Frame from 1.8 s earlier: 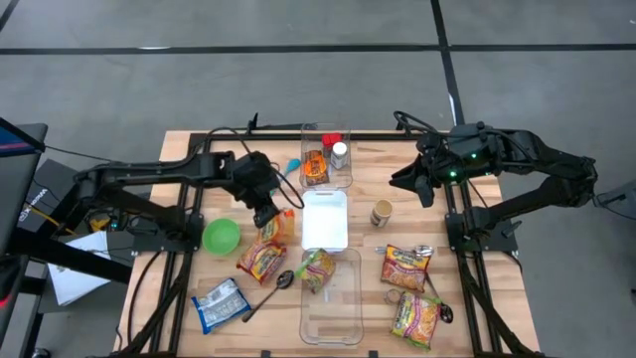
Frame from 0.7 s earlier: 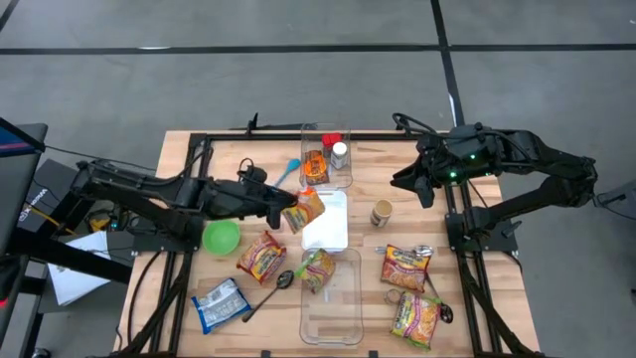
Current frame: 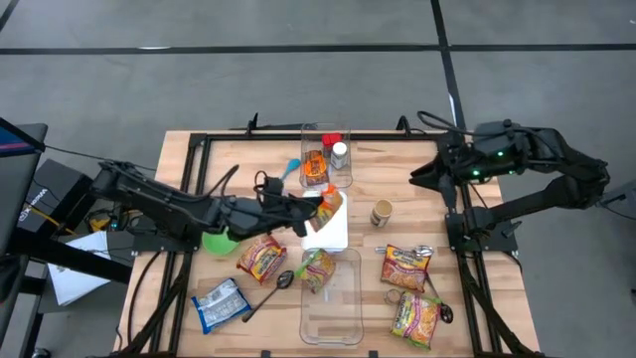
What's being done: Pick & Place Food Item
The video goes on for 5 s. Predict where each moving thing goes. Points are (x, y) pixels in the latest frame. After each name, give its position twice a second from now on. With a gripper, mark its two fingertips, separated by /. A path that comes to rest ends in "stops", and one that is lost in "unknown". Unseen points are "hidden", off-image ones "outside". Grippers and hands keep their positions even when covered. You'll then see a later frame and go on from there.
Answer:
orange ramen packet: (325, 207) (342, 232) (345, 260) (342, 271) (338, 271) (339, 275) stops
robot's left gripper: (324, 199)/(324, 199) (342, 224)/(342, 224) (351, 262)/(351, 262) (340, 271)/(340, 271) (336, 270)/(336, 270) (337, 274)/(337, 274) (336, 276)/(336, 276) (338, 267)/(338, 267) (336, 266)/(340, 268) (343, 263)/(346, 266) (341, 241)/(345, 246)
robot's right gripper: (409, 181)/(411, 175) (424, 189)/(425, 182) (436, 190)/(435, 183) stops

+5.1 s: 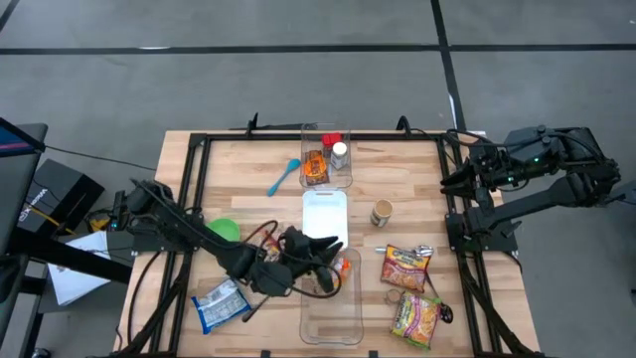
dark red ramen packet: (261, 258) (261, 258) (261, 258) (261, 258) (261, 258) (261, 258) (261, 258) (260, 258) (261, 253) (266, 243) (271, 233)
robot's left gripper: (339, 238)/(343, 243) (312, 225)/(316, 230) (288, 226)/(291, 231) (276, 214)/(277, 219) (262, 223)/(262, 227) (265, 222)/(267, 225) (265, 229)/(268, 231) (264, 236)/(267, 239) (268, 233)/(268, 233) (270, 223)/(270, 223) (269, 220)/(269, 220)
robot's right gripper: (439, 191)/(439, 184) (438, 189)/(439, 182) (434, 175)/(435, 168) (420, 169)/(423, 163) (412, 170)/(415, 166) (413, 167)/(416, 163) (413, 168)/(416, 163) (413, 168)/(416, 163) (414, 170)/(417, 165) (414, 171)/(417, 166) (421, 170)/(424, 165)

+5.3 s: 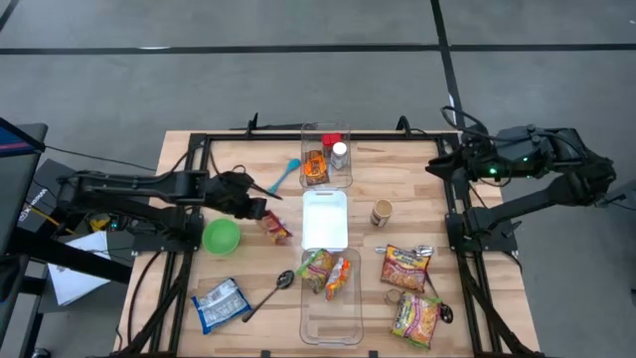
dark red ramen packet: (273, 227) (281, 218) (284, 198) (293, 204) (304, 216) (316, 230) (328, 251) (333, 265) (334, 267) (333, 282) (326, 306)
robot's left gripper: (267, 214)/(267, 214) (276, 206)/(276, 206) (279, 186)/(279, 186) (272, 184)/(272, 184) (286, 197)/(286, 197) (309, 221)/(309, 221) (321, 247)/(321, 247) (325, 257)/(325, 257) (331, 258)/(331, 258) (336, 270)/(336, 270) (344, 270)/(346, 269)
robot's right gripper: (424, 168)/(427, 163) (424, 167)/(427, 162) (424, 167)/(427, 162) (424, 169)/(427, 163) (427, 171)/(430, 165) (434, 170)/(436, 164) (435, 176)/(437, 170) stops

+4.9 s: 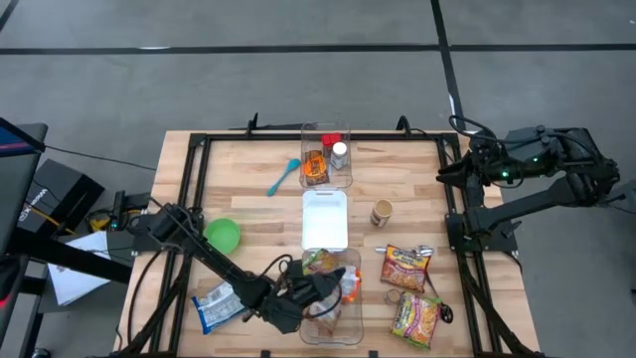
dark red ramen packet: (326, 305) (328, 312) (328, 312) (328, 312) (328, 312) (328, 312) (328, 310) (328, 305) (329, 298) (331, 291) (331, 287)
robot's left gripper: (344, 271)/(346, 270) (347, 293)/(349, 297) (332, 280)/(332, 287) (278, 202)/(280, 212) (265, 170)/(270, 178) (269, 174)/(274, 182) stops
robot's right gripper: (435, 178)/(436, 173) (435, 179)/(437, 173) (436, 185)/(438, 179) (419, 237)/(414, 228) (373, 302)/(365, 294) (347, 337)/(339, 330) (341, 333)/(334, 328) (336, 314)/(334, 312) (339, 286)/(339, 286) (336, 274)/(336, 274) (337, 280)/(337, 280)

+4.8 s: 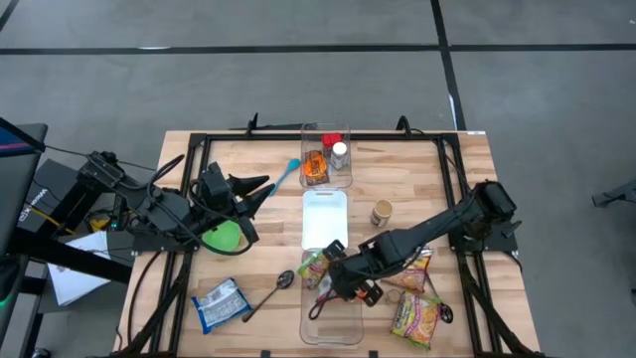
robot's left gripper: (270, 177)/(274, 184) (269, 176)/(274, 183) (270, 178)/(275, 184) (272, 179)/(276, 186) (272, 179)/(276, 187) (272, 179)/(276, 186) (271, 169)/(276, 176) (266, 132)/(273, 138) (260, 114)/(265, 121) (257, 128)/(261, 136) (259, 132)/(263, 140)
robot's right gripper: (338, 280)/(338, 280) (337, 281)/(334, 277) (347, 280)/(338, 267) (354, 267)/(347, 253) (411, 241)/(411, 229) (441, 252)/(446, 244) (442, 256)/(448, 251) (433, 232)/(440, 230) (427, 230)/(435, 230) (419, 238)/(427, 237) (424, 258)/(432, 257)

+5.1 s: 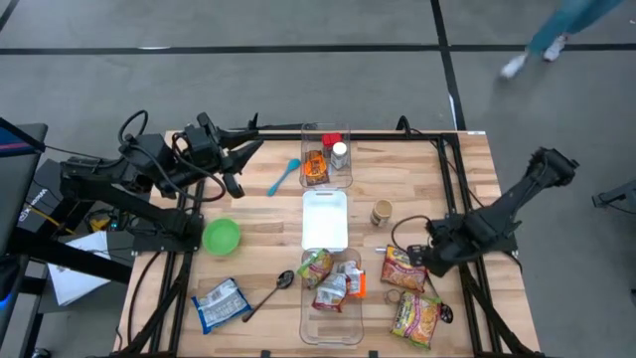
red and yellow ramen packet: (405, 268) (405, 268) (405, 267) (401, 265) (392, 263) (405, 259) (404, 259) (389, 270) (372, 284) (349, 304) (335, 308)
robot's left gripper: (259, 132)/(263, 140) (259, 131)/(263, 139) (259, 131)/(263, 139) (259, 131)/(263, 139) (259, 131)/(263, 139) (259, 131)/(263, 139) (259, 131)/(263, 139) (259, 131)/(263, 139) (260, 136)/(264, 144) (262, 143)/(265, 151) (265, 151)/(268, 159)
robot's right gripper: (423, 264)/(432, 263) (424, 280)/(431, 279) (419, 282)/(426, 282) (420, 276)/(422, 276) (406, 274)/(406, 274) (409, 263)/(409, 263) (409, 259)/(409, 259) (398, 268)/(398, 268) (379, 289)/(379, 289) (352, 304)/(352, 304) (335, 306)/(335, 306)

